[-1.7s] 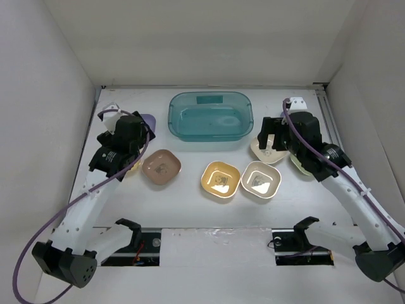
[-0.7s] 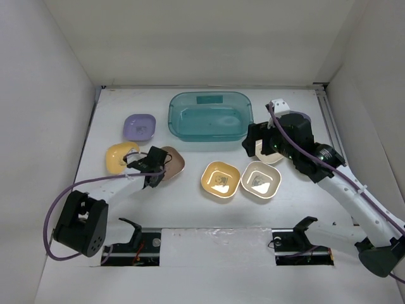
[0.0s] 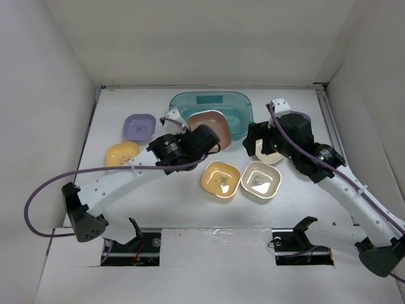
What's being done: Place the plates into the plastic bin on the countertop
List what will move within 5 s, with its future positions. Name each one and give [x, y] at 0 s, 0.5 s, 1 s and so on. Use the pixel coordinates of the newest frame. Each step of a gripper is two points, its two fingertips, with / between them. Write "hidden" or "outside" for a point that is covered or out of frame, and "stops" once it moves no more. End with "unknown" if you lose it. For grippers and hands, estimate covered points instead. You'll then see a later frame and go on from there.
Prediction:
brown plate: [209, 131] [211, 124] [212, 117] [214, 116] [214, 116] [214, 116] [214, 116] hidden hidden hidden hidden
yellow plate: [221, 179] [221, 179] [221, 179] [214, 180] [200, 172] [204, 125] [218, 104] [215, 114] stops
yellow plate: [123, 158] [123, 158] [123, 158] [123, 158] [123, 158] [123, 158] [123, 158] [123, 158] [126, 161] [144, 145] [181, 98]
robot's left gripper: [192, 145]/[193, 145] [190, 112]/[191, 112] [196, 115]/[209, 112] [179, 105]/[201, 98] [145, 115]/[167, 101] [114, 160]/[127, 141] [106, 164]/[117, 143] [114, 184]/[125, 163] [121, 181]/[125, 170] [115, 171]/[115, 170] [173, 99]/[174, 99]
robot's right gripper: [243, 141]/[266, 136] [248, 142]/[270, 136] [232, 172]/[250, 164] [221, 175]/[234, 168] [215, 176]/[215, 176] [224, 109]/[224, 109] [233, 113]/[234, 113] [217, 105]/[235, 104] [210, 91]/[229, 87] [209, 93]/[228, 89] [246, 120]/[268, 119]

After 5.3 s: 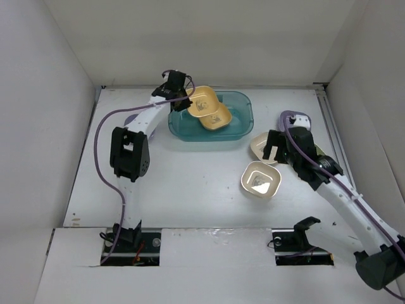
yellow plate: [202, 101] [206, 110] [212, 110] [215, 113] [216, 114] [216, 114] [216, 114] [216, 114] hidden hidden hidden
cream plate: [261, 180] [261, 180] [261, 180] [261, 180] [250, 178] [234, 146] [219, 108] [217, 106] [216, 113] stops
robot's left gripper: [187, 106]/[188, 106] [191, 117]/[192, 117] [197, 117]/[198, 116] [193, 123]/[209, 110] [176, 99]/[195, 86] [135, 131]/[150, 115] [124, 138]/[138, 120] [118, 124]/[133, 107] [115, 124]/[131, 108] [118, 122]/[134, 106] [119, 122]/[135, 106]
robot's right gripper: [265, 148]/[288, 151] [271, 168]/[294, 174] [268, 177]/[289, 184] [262, 184]/[281, 190] [267, 182]/[267, 182] [254, 149]/[254, 149] [237, 108]/[237, 108] [228, 103]/[241, 99] [243, 105]/[264, 103] [272, 149]/[290, 155] [270, 156]/[277, 158]

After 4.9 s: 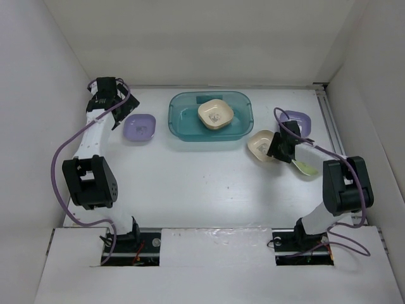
cream plate: [265, 146] [253, 153] [231, 132] [217, 117] [215, 113] stops
purple plate: [139, 127] [139, 127] [139, 127] [139, 127] [139, 127] [136, 122] [162, 91] [205, 97] [216, 93] [216, 103] [216, 111]
robot's left gripper: [119, 122]/[135, 106] [118, 123]/[134, 107] [109, 124]/[125, 108] [112, 132]/[128, 118] [115, 134]/[128, 124] [123, 139]/[124, 137] [132, 107]/[133, 107] [196, 111]/[197, 111] [206, 106]/[206, 105] [202, 118]/[209, 108] [202, 103]/[219, 88]
robot's right gripper: [270, 155]/[280, 159] [270, 157]/[270, 157] [252, 136]/[252, 136] [228, 105]/[228, 105] [219, 102]/[235, 95] [215, 91]/[234, 81] [236, 100]/[257, 94] [266, 115]/[289, 116] [274, 117]/[297, 120] [277, 117]/[300, 121] [296, 132]/[316, 142]

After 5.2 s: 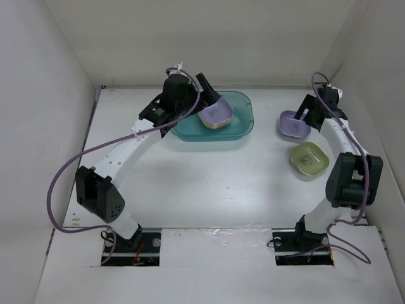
purple plate: [295, 124] [297, 122] [289, 105] [249, 89] [214, 103] [215, 110] stops
green plate: [309, 158] [309, 158] [309, 158] [309, 158] [309, 158] [309, 158] [309, 158] [308, 155] [298, 128] [261, 95] [221, 105]
robot's left gripper: [199, 106]/[219, 96] [188, 118]/[210, 112] [174, 127]/[196, 120] [159, 129]/[180, 119] [158, 130]/[179, 119] [180, 139]/[201, 132] [194, 145]/[215, 141] [196, 145]/[217, 141] [177, 137]/[198, 129] [134, 132]/[151, 118] [135, 137]/[153, 125]
robot's right gripper: [301, 118]/[320, 127] [304, 129]/[316, 135] [303, 113]/[303, 113] [250, 68]/[250, 68] [229, 104]/[230, 104] [245, 99]/[265, 99] [310, 156]/[329, 170] [310, 169]/[322, 179] [311, 153]/[311, 153] [257, 77]/[257, 77] [234, 108]/[234, 108]

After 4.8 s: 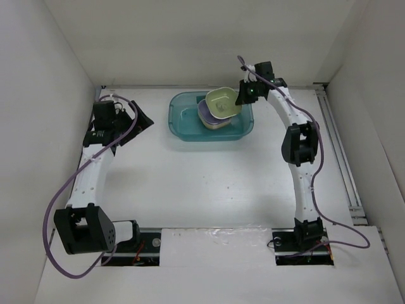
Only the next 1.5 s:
green plate: [223, 103] [216, 108] stops
robot's left gripper: [135, 134]/[152, 122] [136, 138]/[154, 126] [127, 137]/[146, 125] [95, 134]/[118, 117]
robot's right gripper: [236, 104]/[236, 104] [230, 108]/[231, 108] [227, 104]/[245, 98] [290, 119]/[320, 118]

